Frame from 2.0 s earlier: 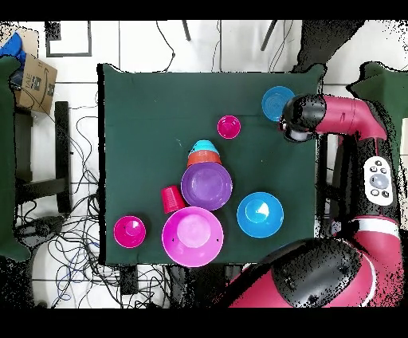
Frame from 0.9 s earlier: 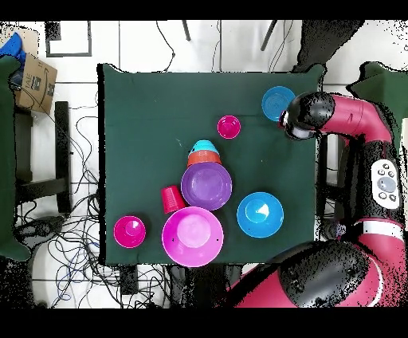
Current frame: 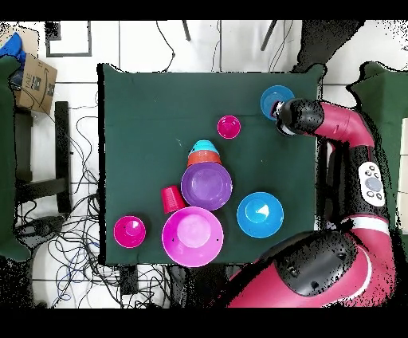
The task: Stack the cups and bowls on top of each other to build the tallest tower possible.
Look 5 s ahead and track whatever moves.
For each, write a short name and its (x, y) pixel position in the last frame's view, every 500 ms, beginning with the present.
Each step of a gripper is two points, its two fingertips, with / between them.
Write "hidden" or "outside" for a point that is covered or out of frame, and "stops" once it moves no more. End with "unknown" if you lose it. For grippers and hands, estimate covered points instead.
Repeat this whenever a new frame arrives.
small translucent blue bowl: (277, 103) (278, 101) (279, 99) (279, 99) (279, 99) (278, 101) (279, 102) (273, 108) (265, 110) (261, 115) (258, 117)
gripper: (280, 110)/(291, 114) (279, 108)/(288, 114) (280, 106)/(289, 113) (280, 106)/(289, 113) (280, 107)/(289, 114) (280, 109)/(289, 116) (276, 114)/(285, 121) (269, 123)/(275, 128) (277, 121)/(277, 121) (274, 126)/(274, 126) (270, 129)/(270, 129)

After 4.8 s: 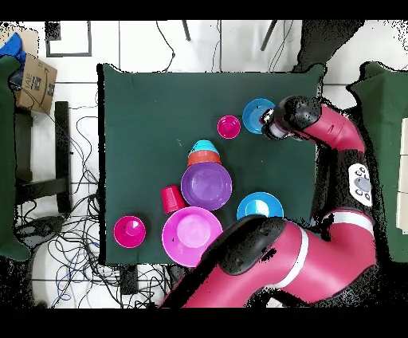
small translucent blue bowl: (259, 116) (255, 119) (253, 116) (252, 113) (253, 111) (253, 114) (250, 109) (244, 101) (226, 103) (217, 108) (219, 110)
gripper: (272, 129)/(272, 129) (267, 131)/(267, 131) (264, 130)/(264, 130) (264, 125)/(264, 125) (266, 124)/(266, 124) (266, 129)/(266, 129) (265, 123)/(265, 123) (258, 115)/(258, 115) (241, 119)/(241, 119) (231, 123)/(231, 123) (234, 125)/(234, 125)

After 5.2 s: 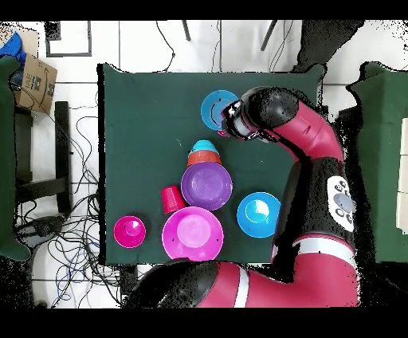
small translucent blue bowl: (221, 110) (225, 111) (228, 109) (229, 110) (228, 112) (228, 109) (227, 110) (226, 112) (226, 112) (224, 114) (223, 116)

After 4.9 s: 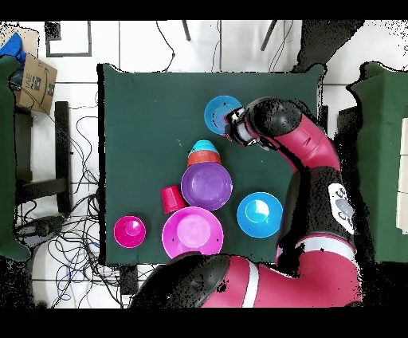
small translucent blue bowl: (223, 115) (222, 116) (222, 117) (221, 117) (221, 117) (221, 117) (221, 117) (225, 116) (238, 112) (244, 119) (245, 121)
gripper: (235, 131)/(235, 131) (235, 132)/(235, 132) (234, 132)/(234, 132) (233, 132)/(233, 132) (233, 132)/(233, 132) (233, 133)/(233, 133) (233, 133)/(233, 133) (237, 131)/(237, 131) (239, 127)/(244, 135) (237, 130)/(243, 140) (236, 131)/(242, 142)

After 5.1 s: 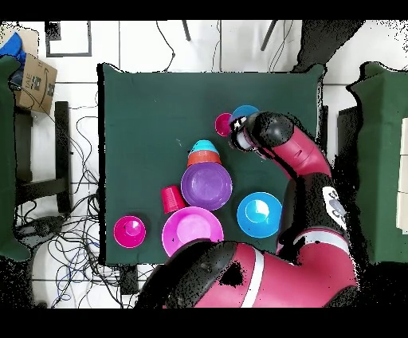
small translucent blue bowl: (245, 121) (245, 121) (242, 120) (238, 118) (236, 117) (229, 113) (225, 104) (226, 99) stops
gripper: (236, 131)/(242, 142) (236, 129)/(242, 140) (235, 129)/(241, 140) (233, 127)/(240, 138) (231, 126)/(237, 136) (225, 122)/(231, 132) (217, 119)/(224, 130) (216, 122)/(223, 133) (218, 126)/(225, 137) (222, 131)/(228, 141) (230, 128)/(236, 138)

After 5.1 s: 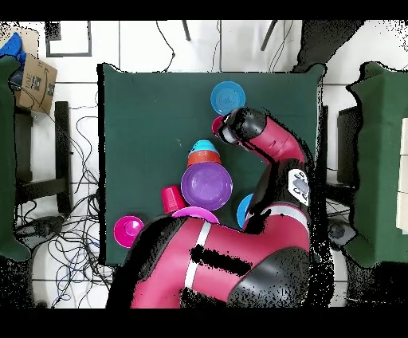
gripper: (232, 125)/(239, 135) (233, 124)/(239, 134) (232, 128)/(239, 138) (234, 122)/(241, 133) (244, 109)/(250, 120) (247, 105)/(254, 115) (236, 110)/(243, 119) (228, 108)/(235, 117) (233, 113)/(233, 113) (237, 111)/(237, 111) (237, 112)/(237, 112)

